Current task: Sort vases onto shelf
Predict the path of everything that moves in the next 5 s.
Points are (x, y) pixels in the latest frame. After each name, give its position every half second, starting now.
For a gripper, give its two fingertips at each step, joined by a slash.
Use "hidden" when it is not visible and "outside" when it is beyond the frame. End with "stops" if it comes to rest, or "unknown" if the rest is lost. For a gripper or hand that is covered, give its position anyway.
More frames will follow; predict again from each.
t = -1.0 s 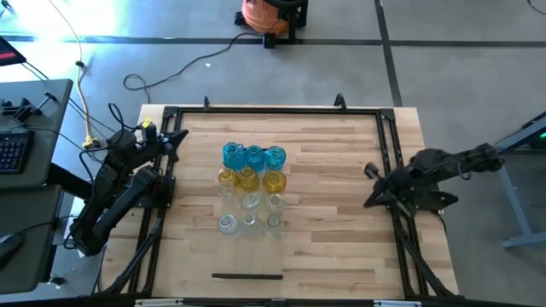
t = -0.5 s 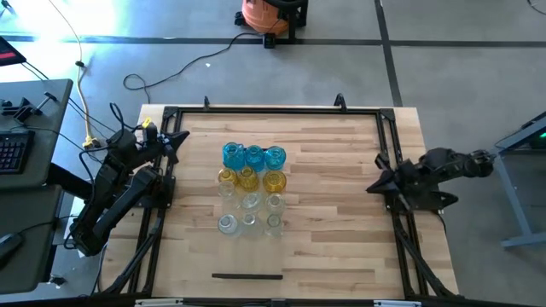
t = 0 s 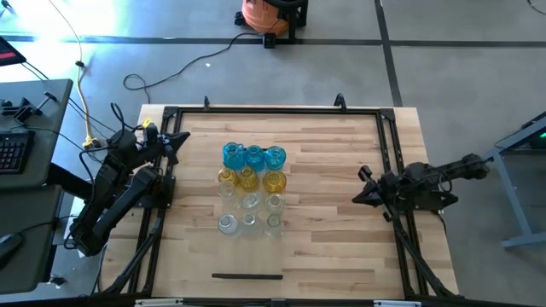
robot's left gripper: (190, 134)/(190, 134) (191, 134)/(191, 134) (202, 141)/(202, 141) (206, 151)/(206, 151) (215, 174)/(215, 174) (215, 179)/(215, 179) stops

